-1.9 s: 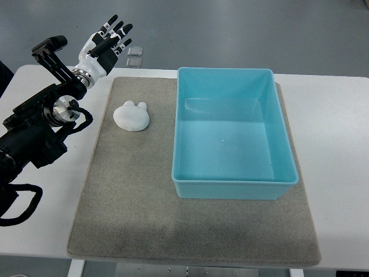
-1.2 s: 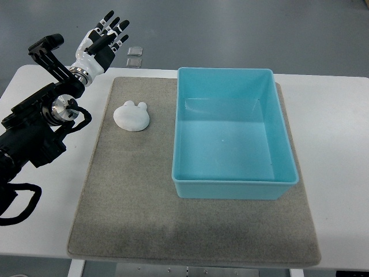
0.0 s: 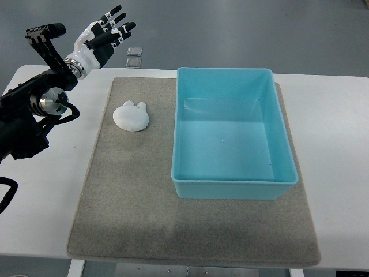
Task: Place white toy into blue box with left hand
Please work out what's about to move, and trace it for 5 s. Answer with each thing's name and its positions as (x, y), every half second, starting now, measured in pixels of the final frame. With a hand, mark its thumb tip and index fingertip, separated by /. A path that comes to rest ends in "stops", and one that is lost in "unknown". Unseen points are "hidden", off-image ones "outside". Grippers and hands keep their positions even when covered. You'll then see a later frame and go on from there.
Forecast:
white bunny toy: (131, 117) (131, 117) (131, 117) (131, 117) (131, 117) (131, 117) (131, 117) (132, 116) (135, 107) (138, 98) (152, 64)
black and white robot hand: (134, 24)/(120, 7) (149, 33)/(139, 6) (157, 64)/(161, 24) (144, 105)/(164, 68) (133, 120)/(159, 87) (129, 127)/(155, 96) (126, 130)/(151, 98) (126, 132)/(150, 101) (133, 119)/(149, 93) (140, 105)/(148, 85) (154, 70)/(158, 49)

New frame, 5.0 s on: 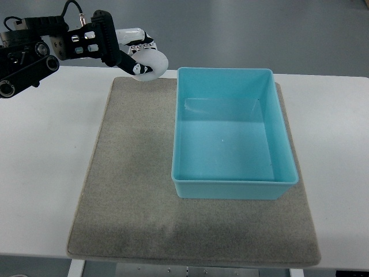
white bunny toy: (149, 64) (181, 67) (208, 92) (215, 112) (220, 117) (217, 152) (214, 141) (212, 137) stops
black and white robot hand: (151, 70)/(155, 49) (183, 73)/(189, 51) (209, 98)/(218, 75) (216, 118)/(226, 96) (215, 130)/(236, 107) (210, 133)/(239, 95) (190, 97)/(210, 57) (159, 69)/(167, 26) (141, 35)/(129, 3) (103, 5)/(87, 0) (98, 0)/(86, 0)

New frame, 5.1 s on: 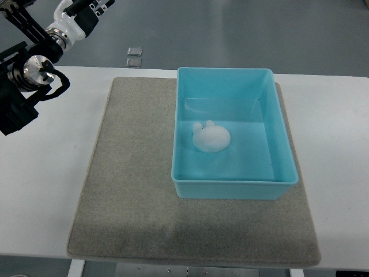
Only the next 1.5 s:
black and white robot hand: (98, 0)/(88, 0) (103, 3)/(95, 0) (110, 3)/(101, 1) (108, 1)/(98, 0)

